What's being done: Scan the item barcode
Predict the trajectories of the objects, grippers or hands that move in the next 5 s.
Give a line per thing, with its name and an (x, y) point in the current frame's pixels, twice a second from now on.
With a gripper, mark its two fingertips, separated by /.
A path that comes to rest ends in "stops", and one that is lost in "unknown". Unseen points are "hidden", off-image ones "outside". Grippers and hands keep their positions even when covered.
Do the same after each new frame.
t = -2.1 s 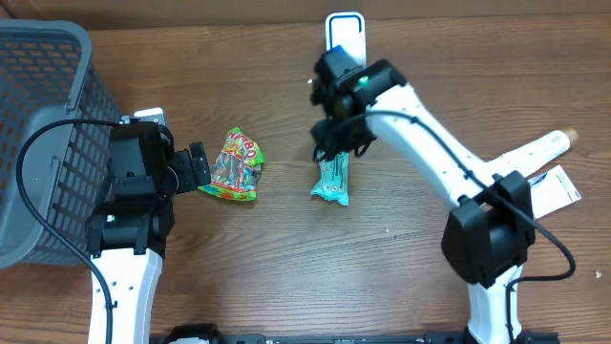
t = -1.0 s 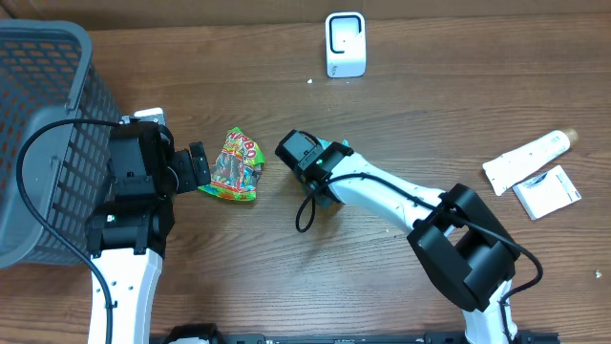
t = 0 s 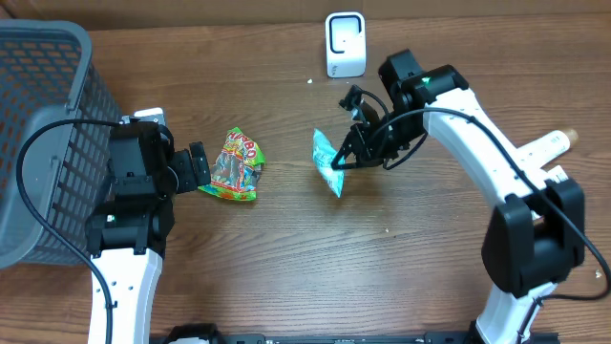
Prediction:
teal packet: (327, 162) (321, 186) (329, 175) (332, 170) (332, 170) (341, 183) (381, 177) (381, 177) (381, 177) (380, 176) (377, 167)
robot's right gripper: (334, 169)/(334, 169) (330, 185)/(330, 185) (373, 158)/(390, 163) (328, 146)/(330, 146) (301, 141)/(310, 139) (317, 185)/(325, 183) (372, 157)/(380, 154) (380, 144)/(407, 142) (383, 162)/(417, 172) (372, 169)/(399, 178) (364, 150)/(391, 141)

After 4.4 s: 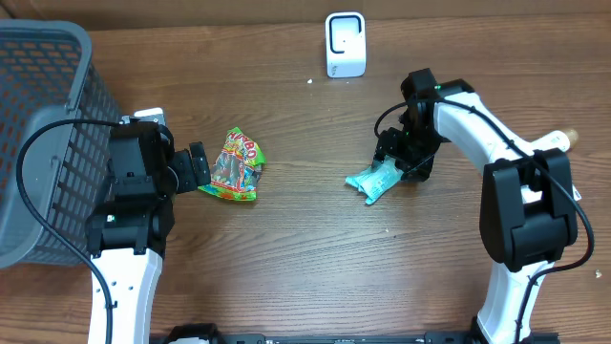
teal packet: (380, 178) (378, 169) (375, 160) (374, 157) (374, 157) (378, 160) (383, 161) (384, 158) (385, 157) (383, 157) (378, 154)
robot's right gripper: (372, 167)/(400, 178) (366, 155)/(394, 150) (354, 150)/(383, 129) (369, 117)/(411, 119) (347, 147)/(376, 159) (327, 172)/(341, 175) (364, 171)/(382, 172) (380, 140)/(415, 145) (391, 146)/(424, 156) (382, 149)/(410, 161) (388, 158)/(392, 160)

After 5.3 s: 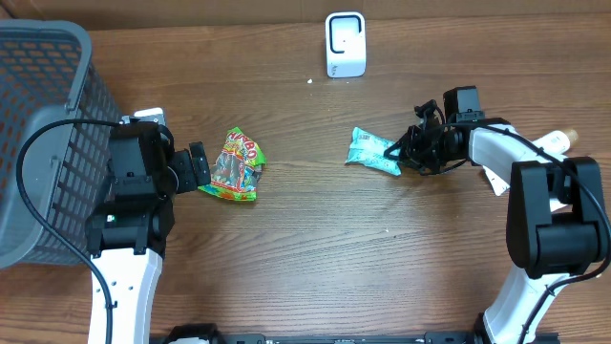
teal packet: (373, 152) (378, 157) (380, 128) (365, 112) (354, 54) (353, 39) (353, 24) (358, 18) (366, 18) (363, 20) (360, 24)
robot's right gripper: (386, 155)/(388, 156) (390, 156)/(391, 156) (396, 126)/(397, 126) (381, 114)/(381, 114) (380, 43)/(381, 43) outside (361, 16)/(362, 16) (364, 20)/(364, 20) (368, 20)/(368, 19) (367, 20)/(367, 19) (362, 25)/(362, 25)

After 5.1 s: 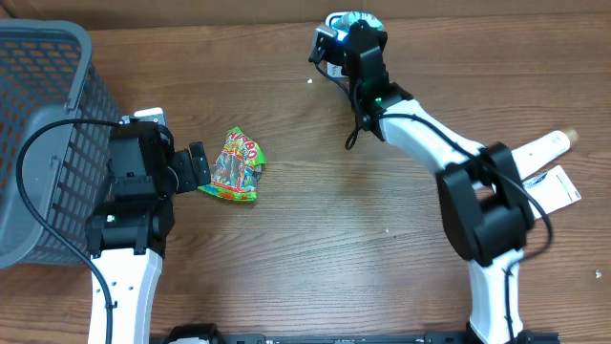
teal packet: (359, 25) (404, 36) (509, 107) (541, 161) (541, 175) stops
green Haribo candy bag: (235, 168) (235, 168) (235, 168) (235, 168) (235, 168) (235, 168) (235, 168) (235, 168) (237, 166) (276, 170) (351, 163)
robot's right gripper: (361, 26)/(361, 26) (414, 41)/(414, 41) (544, 117)/(544, 117) (549, 177)/(550, 177) (543, 137)/(569, 175) (502, 67)/(536, 92) (303, 110)/(332, 113) (241, 149)/(270, 142) (249, 160)/(262, 157) (296, 163)/(296, 163) (369, 155)/(371, 155)

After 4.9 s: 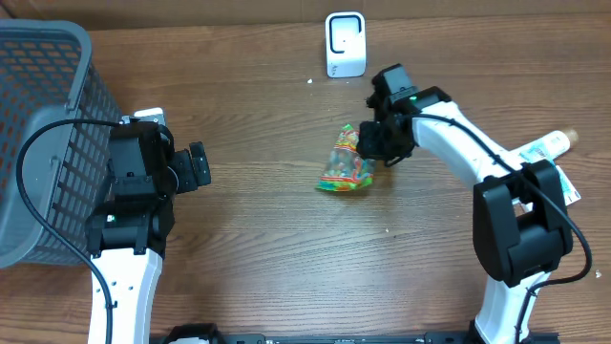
green Haribo candy bag: (348, 161) (359, 168) (359, 168) (351, 170) (342, 172) (338, 174) stops
robot's right gripper: (366, 154)/(366, 154) (360, 158)/(394, 150) (346, 149)/(371, 120) (360, 149)/(377, 131) (363, 163)/(377, 163) (356, 136)/(382, 136) (332, 158)/(358, 132) (317, 176)/(347, 147) (297, 197)/(323, 164) (322, 185)/(335, 168) (324, 185)/(324, 185)

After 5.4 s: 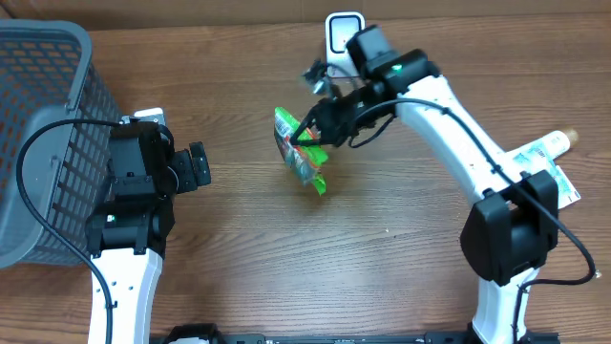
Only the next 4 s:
green Haribo candy bag: (300, 151) (319, 164) (350, 160) (375, 156) (374, 155) (374, 155) (375, 160) (294, 169) (297, 178)
robot's right gripper: (293, 145)/(293, 145) (315, 162)/(315, 162) (350, 148)/(366, 149) (340, 155)/(360, 148) (339, 159)/(357, 146) (347, 162)/(362, 151) (356, 165)/(356, 164) (267, 152)/(267, 152) (291, 170)/(291, 170)

